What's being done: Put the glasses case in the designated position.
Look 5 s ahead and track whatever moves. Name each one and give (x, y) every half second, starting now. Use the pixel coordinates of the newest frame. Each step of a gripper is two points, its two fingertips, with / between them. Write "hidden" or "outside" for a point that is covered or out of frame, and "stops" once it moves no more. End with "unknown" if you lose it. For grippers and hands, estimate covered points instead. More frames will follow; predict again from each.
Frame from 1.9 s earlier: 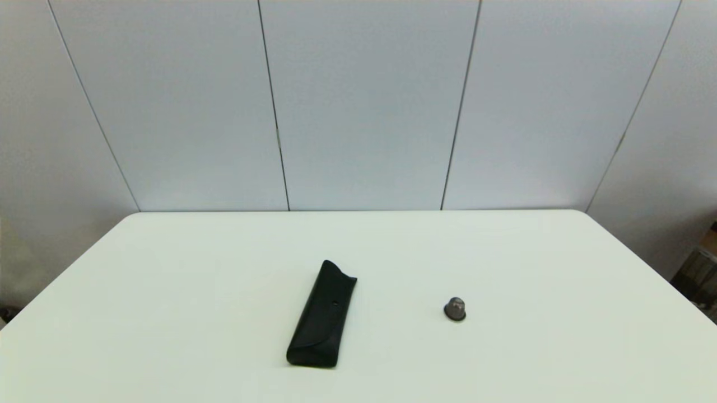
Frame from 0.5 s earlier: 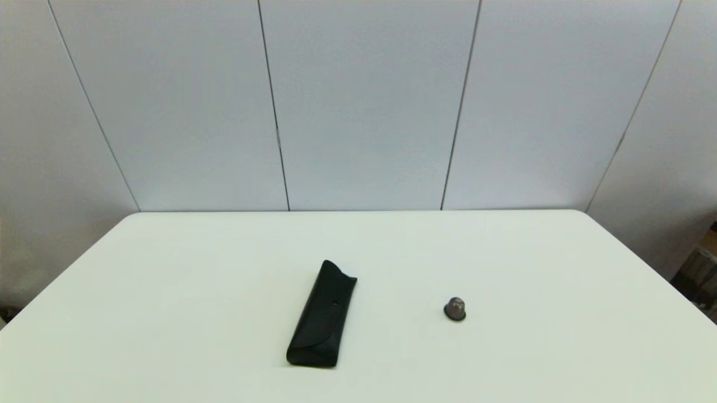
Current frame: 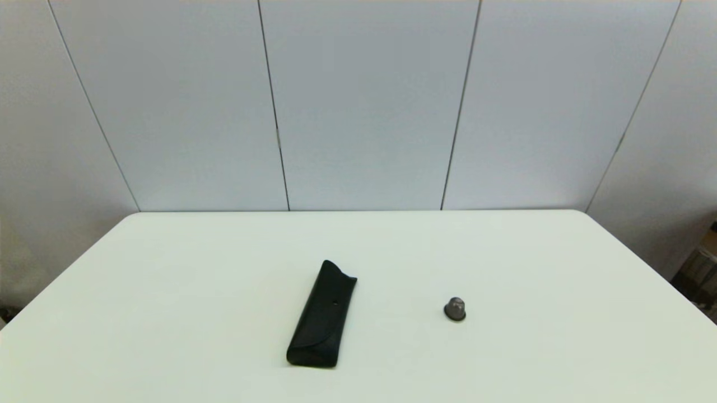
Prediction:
robot's right gripper: outside outside outside (695, 65)/outside (592, 86)/(673, 94) (522, 82)/(595, 98) (448, 127)/(517, 143) (411, 173)/(481, 196) (401, 192)/(471, 220) (386, 229)/(461, 253) (348, 250)/(425, 267)

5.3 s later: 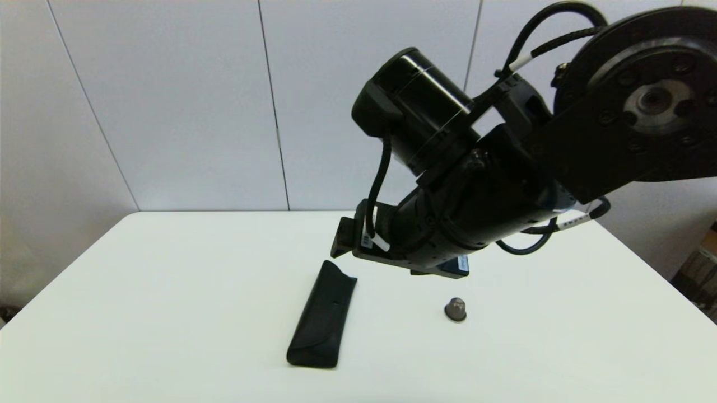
robot's right gripper: (335, 251)/(410, 266) (317, 266)/(388, 278) (297, 281)/(364, 293) (295, 296)/(358, 305) (295, 308)/(356, 315) (294, 312)/(355, 317) (288, 314)/(348, 318) (286, 323)/(346, 326) (297, 325)/(336, 327) (303, 325)/(331, 326) (305, 322)/(333, 323)

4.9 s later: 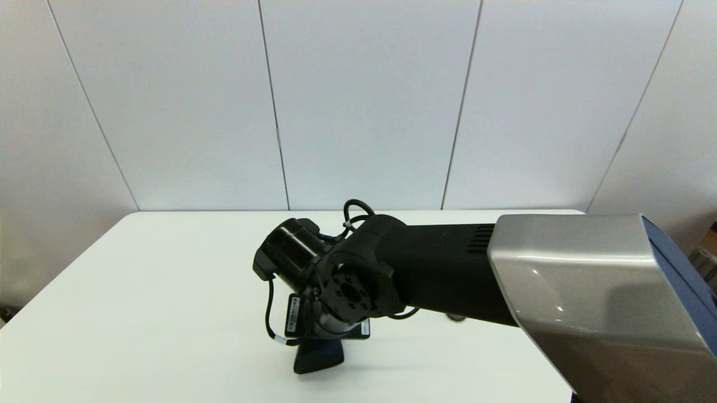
black glasses case: (319, 317) (320, 295) (335, 261) (355, 231) (382, 210) (410, 200) (425, 204) (437, 209) (443, 216) stops
robot's right gripper: (305, 324)/(332, 324) (315, 303)/(331, 304) (338, 266)/(348, 266) (360, 236)/(369, 237) (387, 214)/(396, 215) (417, 205)/(425, 206) (434, 208)/(442, 210) (444, 213)/(452, 214) (449, 219)/(458, 221) stops

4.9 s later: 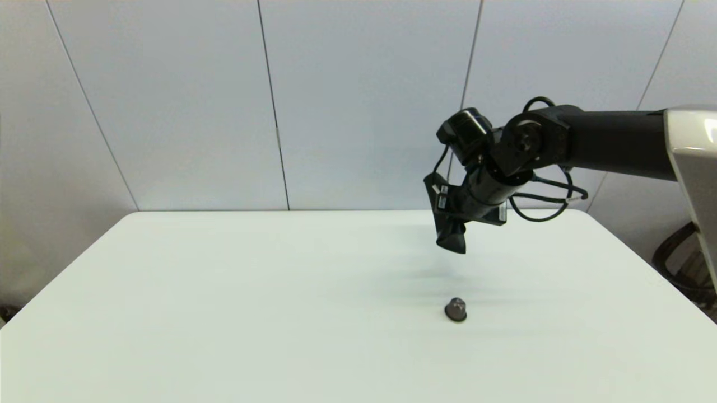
black glasses case: (446, 214) (448, 226) (447, 242) stops
robot's right gripper: (452, 217)/(460, 219) (454, 219)/(462, 220) (443, 218)/(475, 224) (438, 216)/(481, 223) (439, 198)/(488, 205) (470, 187)/(525, 192) (518, 205)/(580, 208) (562, 238)/(632, 239) (618, 279)/(699, 279) (682, 315)/outside (709, 374)/outside

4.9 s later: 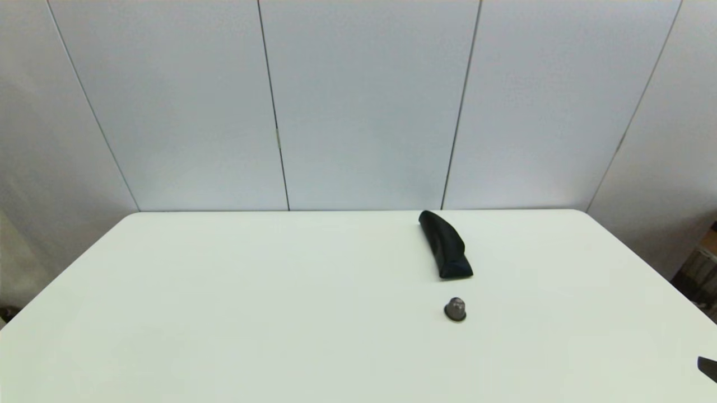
robot's right gripper: (706, 361)/outside outside outside outside outside outside outside outside outside outside outside

